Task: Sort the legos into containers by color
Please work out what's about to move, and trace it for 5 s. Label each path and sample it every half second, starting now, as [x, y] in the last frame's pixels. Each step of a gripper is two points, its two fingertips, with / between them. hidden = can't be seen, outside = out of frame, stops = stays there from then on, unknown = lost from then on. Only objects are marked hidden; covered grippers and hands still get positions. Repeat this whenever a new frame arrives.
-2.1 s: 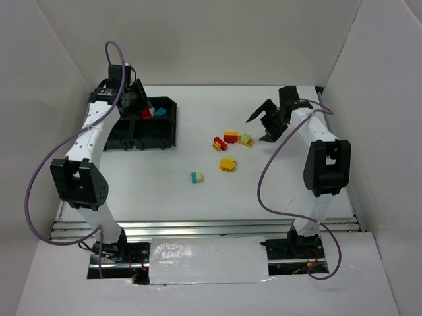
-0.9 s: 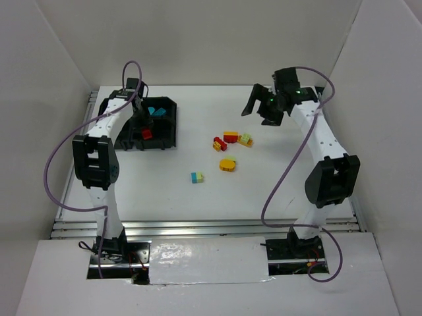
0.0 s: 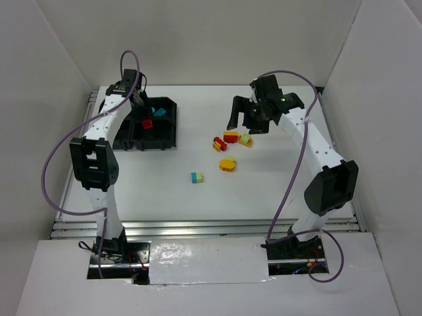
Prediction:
red round lego with flower print: [147, 123] [144, 122] [122, 125] [136, 124] [150, 123] [152, 123] [152, 124] [155, 127] [161, 132] stops
robot's left gripper: [143, 121]/[151, 118] [139, 120]/[147, 117] [116, 124]/[123, 120] [143, 121]/[151, 118] [145, 121]/[153, 118] [146, 121]/[154, 119] [147, 122]/[155, 119] [146, 122]/[156, 118] [143, 122]/[157, 117] [151, 121]/[167, 117] [150, 133]/[166, 130]
robot's right gripper: [228, 129]/[249, 133] [227, 129]/[248, 132] [226, 130]/[247, 133] [226, 130]/[247, 133] [228, 129]/[249, 133] [229, 129]/[250, 133] [230, 130]/[251, 133] [230, 130]/[251, 133] [222, 141]/[243, 143] [220, 157]/[241, 157] [220, 165]/[239, 166]

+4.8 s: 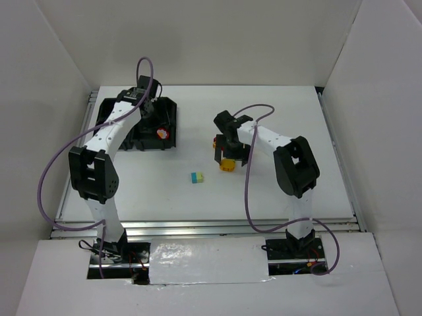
yellow oval lego: [228, 165] [227, 165] [222, 164] [204, 150] [197, 149] [195, 146] [193, 142] [192, 130] [197, 129] [196, 128] [199, 140]
small light green lego: [231, 159] hidden hidden [195, 147] [188, 145] [186, 142] [185, 136] [190, 122] [197, 119] [197, 118] [169, 103]
robot's left gripper: [151, 131]/[167, 127] [148, 136]/[164, 132] [155, 134]/[171, 130] [181, 138]/[193, 132] [187, 144]/[196, 138] [190, 144]/[195, 140] [191, 139]/[196, 135] [186, 122]/[190, 119] [195, 122]/[197, 120] [194, 120]/[196, 118] [167, 109]/[170, 105]
robot's right gripper: [222, 164]/[242, 165] [219, 166]/[238, 168] [217, 169]/[232, 168] [192, 158]/[203, 150] [186, 156]/[198, 148] [184, 151]/[196, 145] [180, 152]/[196, 143] [197, 146]/[207, 144] [198, 124]/[201, 126] [198, 122]/[198, 124] [199, 135]/[200, 136]

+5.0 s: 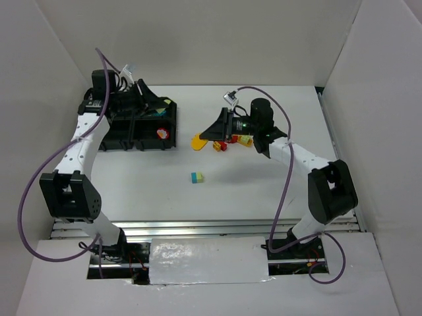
yellow oval lego: [199, 141] [210, 141] [216, 146] [214, 138] [212, 129] [209, 120] [189, 112] [167, 104] [129, 106] [117, 126] [118, 135]
small light green lego: [167, 101] [123, 105] [120, 107] [114, 112] hidden hidden hidden hidden [112, 114] [112, 114] hidden
robot's left gripper: [162, 109]/[167, 105] [119, 108]/[125, 103] [113, 108]/[122, 100] [113, 106]/[126, 92] [179, 105]/[190, 105] [201, 119]/[201, 121] [207, 118]/[208, 120] [205, 120]/[205, 121] [117, 117]/[123, 111] [108, 137]/[115, 132] [102, 131]/[118, 118]
robot's right gripper: [200, 136]/[202, 137] [211, 137]/[216, 138] [215, 142]/[221, 142] [214, 134]/[220, 134] [209, 120]/[214, 121] [207, 113]/[209, 114] [205, 112]/[206, 112] [202, 112]/[206, 113] [224, 113]/[238, 119] [227, 120]/[243, 126] [214, 123]/[233, 126]

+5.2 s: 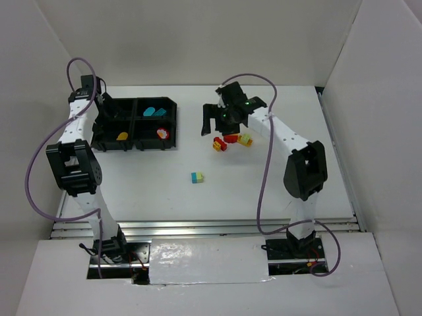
small yellow square lego: [216, 146] [216, 146] [214, 148] [205, 142] [188, 125] [184, 125] [182, 126] [182, 125] [187, 128] [188, 120] [183, 117]
long red lego: [220, 144] [220, 144] [218, 145] [209, 140] [193, 124] [190, 124] [188, 125] [188, 124] [192, 125] [195, 118] [189, 115]
robot's left gripper: [104, 131]/[120, 118] [140, 132]/[159, 123] [140, 137]/[158, 127] [153, 132]/[168, 122] [178, 129]/[184, 118] [181, 129]/[186, 120] [184, 126]/[186, 122] [181, 124]/[183, 120] [188, 126]/[188, 123] [189, 119]/[188, 113] [184, 116]/[182, 111]
robot's right gripper: [204, 134]/[223, 134] [211, 144]/[227, 141] [215, 148]/[224, 146] [208, 152]/[217, 150] [189, 127]/[198, 126] [184, 127]/[193, 127] [184, 128]/[193, 128] [189, 130]/[201, 134] [192, 112]/[196, 117] [192, 116]/[197, 121] [191, 115]/[194, 122]

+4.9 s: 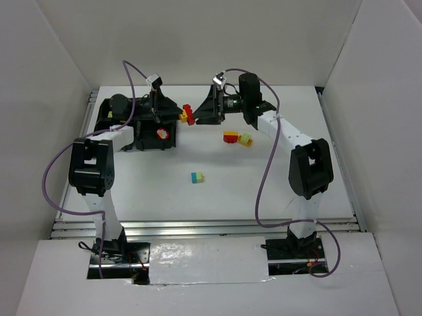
small yellow square lego: [183, 117] [185, 119] [181, 115] [138, 88] [112, 105] [107, 115] [115, 122] [117, 137] hidden hidden hidden
long red lego: [189, 115] [191, 117] [198, 115] [210, 121] [217, 123] [223, 125] [231, 123] [226, 122] [192, 120] [164, 127] [154, 130]
robot's left gripper: [184, 116]/[183, 111] [186, 118]/[185, 113] [181, 114]/[180, 109] [136, 87]/[134, 82] [108, 100]/[113, 94] [104, 113]/[111, 109] [109, 124]/[117, 120] [102, 131]/[121, 121] [117, 142]/[137, 130] [115, 148]/[135, 136] [118, 151]/[138, 141]
robot's right gripper: [192, 116]/[196, 122] [186, 116]/[187, 120] [194, 114]/[195, 118] [206, 121]/[209, 124] [212, 123]/[217, 125] [216, 127]/[221, 130] [225, 123]/[230, 126] [223, 121]/[228, 124] [188, 121]/[194, 123] [159, 125]/[165, 129] [149, 127]/[155, 131]

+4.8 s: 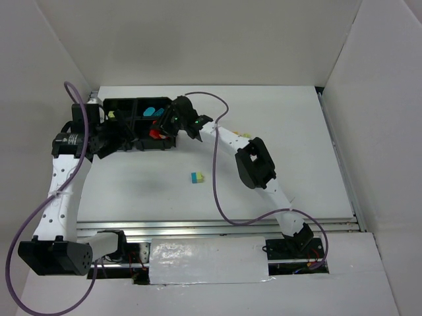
red and yellow lego stack: [231, 137] [231, 137] [231, 137] [231, 137] [230, 137] [227, 138] [210, 139] [181, 145] [178, 140] [175, 134] [171, 122]
robot's left gripper: [116, 148]/[136, 137] [121, 151]/[141, 141] [118, 151]/[139, 141] [126, 147]/[146, 138] [137, 141]/[157, 134] [140, 140]/[160, 133] [150, 133]/[168, 125] [169, 139]/[180, 127] [177, 141]/[184, 132] [178, 135]/[182, 130] [171, 123]/[175, 118]
robot's right gripper: [151, 129]/[156, 132] [142, 117]/[156, 127] [185, 108]/[202, 118] [223, 123]/[243, 125] [222, 134]/[241, 133] [221, 138]/[235, 137] [201, 139]/[214, 136] [175, 147]/[188, 140] [172, 140]/[185, 133] [167, 140]/[184, 131] [187, 123]/[195, 127]

